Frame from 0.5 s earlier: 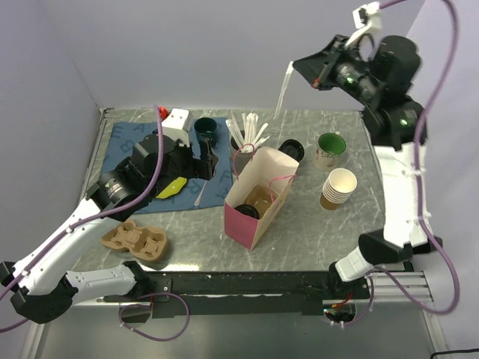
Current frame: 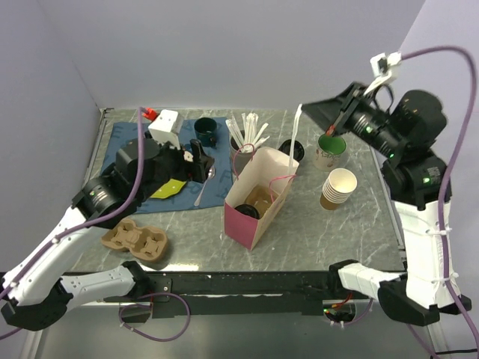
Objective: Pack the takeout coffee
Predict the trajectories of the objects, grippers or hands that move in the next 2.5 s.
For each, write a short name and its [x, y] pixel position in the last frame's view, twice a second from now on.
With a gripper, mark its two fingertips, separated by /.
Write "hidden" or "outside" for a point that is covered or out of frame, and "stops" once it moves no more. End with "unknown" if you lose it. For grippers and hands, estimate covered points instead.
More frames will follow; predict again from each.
white wrapped straw: [293, 140] [277, 162] [266, 180] [262, 187] stops
robot's left gripper: [184, 152]/[213, 158] [182, 155]/[210, 162] [180, 160]/[208, 167] [187, 161]/[213, 169] [187, 156]/[212, 164] [186, 155]/[211, 162]
robot's right gripper: [304, 105]/[304, 105] [284, 126]/[284, 126] [269, 162]/[279, 158] [286, 160]/[310, 156] [288, 170]/[312, 173] [286, 174]/[310, 176]

